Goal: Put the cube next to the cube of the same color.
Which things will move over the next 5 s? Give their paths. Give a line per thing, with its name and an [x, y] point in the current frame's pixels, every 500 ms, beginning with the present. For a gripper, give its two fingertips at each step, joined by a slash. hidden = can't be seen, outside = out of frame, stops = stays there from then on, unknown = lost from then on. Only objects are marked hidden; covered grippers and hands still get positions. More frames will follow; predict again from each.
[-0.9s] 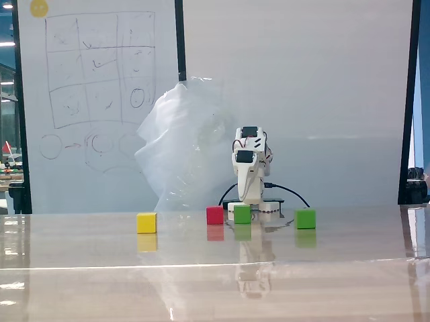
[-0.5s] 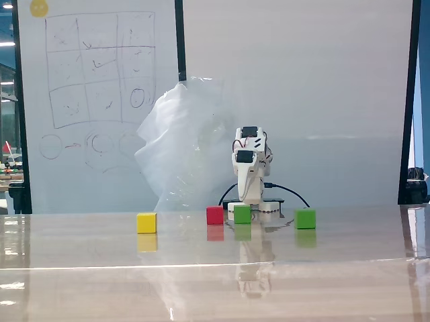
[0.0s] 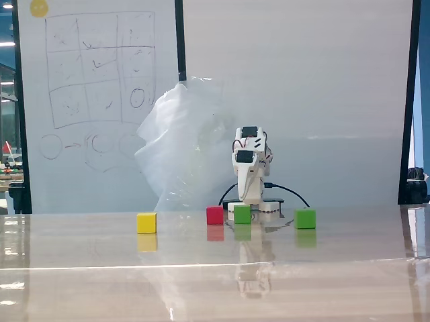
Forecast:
green cube: [242, 214] [242, 214] [242, 214] [242, 214] [242, 214] [242, 214] [242, 214] [244, 207] [256, 175] [270, 162] [281, 181]
white robot gripper: [241, 199]/[243, 201] [241, 199]/[243, 201] [245, 191]/[246, 193] [249, 178]/[250, 179] [248, 175]/[249, 179] [245, 196]/[246, 198] [244, 211]/[245, 211] [248, 215]/[248, 212] [260, 179]/[259, 178] [274, 166]/[272, 165] [285, 187]/[282, 185]

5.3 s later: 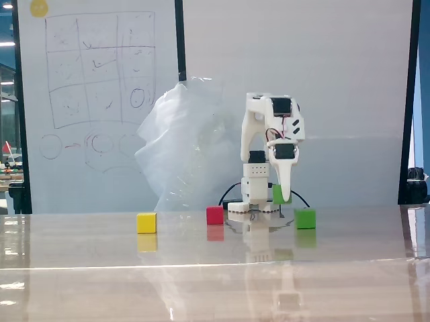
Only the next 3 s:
green cube: [282, 194] [284, 207] [284, 212] [284, 216] [284, 220] stops
white robot gripper: [286, 200]/[284, 198] [289, 215]/[286, 212] [278, 188]/[275, 187] [267, 161]/[265, 163] [254, 155]/[253, 157] [244, 194]/[245, 195] [244, 199]/[245, 201]

